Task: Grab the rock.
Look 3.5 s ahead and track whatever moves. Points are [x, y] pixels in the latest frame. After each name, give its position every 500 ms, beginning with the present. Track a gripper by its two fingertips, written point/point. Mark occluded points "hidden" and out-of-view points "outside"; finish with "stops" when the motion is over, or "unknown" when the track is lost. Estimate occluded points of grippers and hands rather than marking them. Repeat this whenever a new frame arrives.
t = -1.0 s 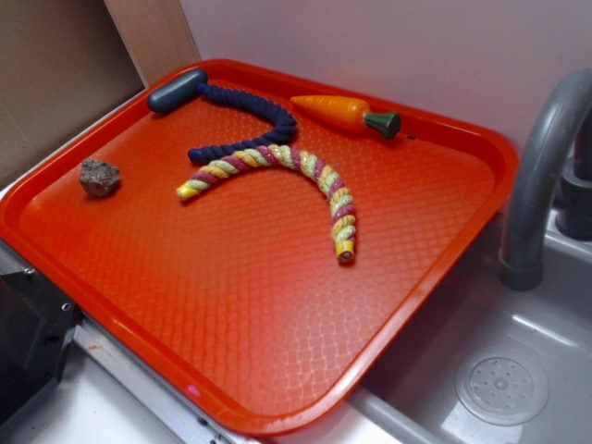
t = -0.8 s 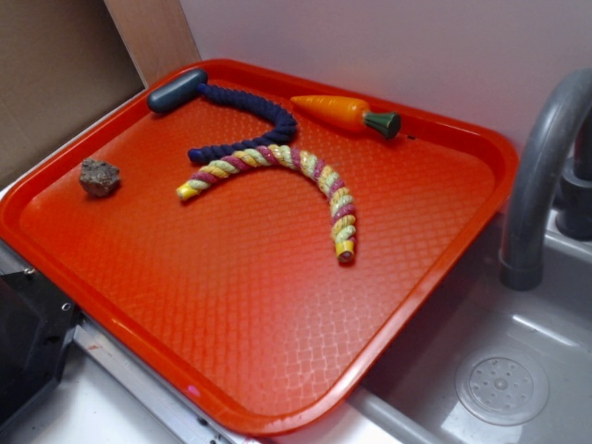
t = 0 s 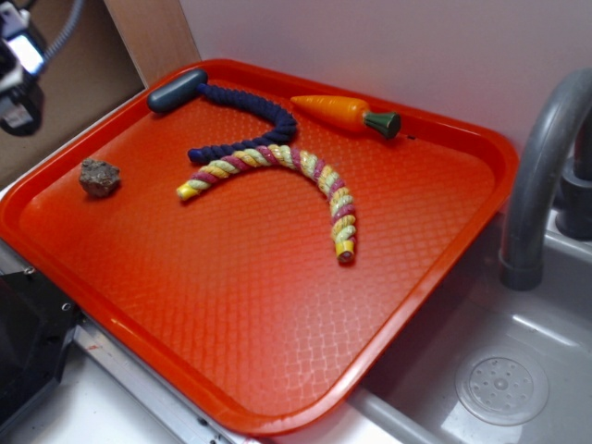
gray-brown rock: [99, 178] [99, 178] [99, 178] [99, 178] [99, 178] [99, 178] hidden [68, 61]
robot's right gripper: [44, 57]/[45, 99] [107, 96]/[99, 138] [115, 115]/[106, 156] [120, 134]/[106, 176] [113, 156]/[101, 197] [115, 164]/[107, 197] [84, 124]/[100, 153] [50, 33]/[92, 37]

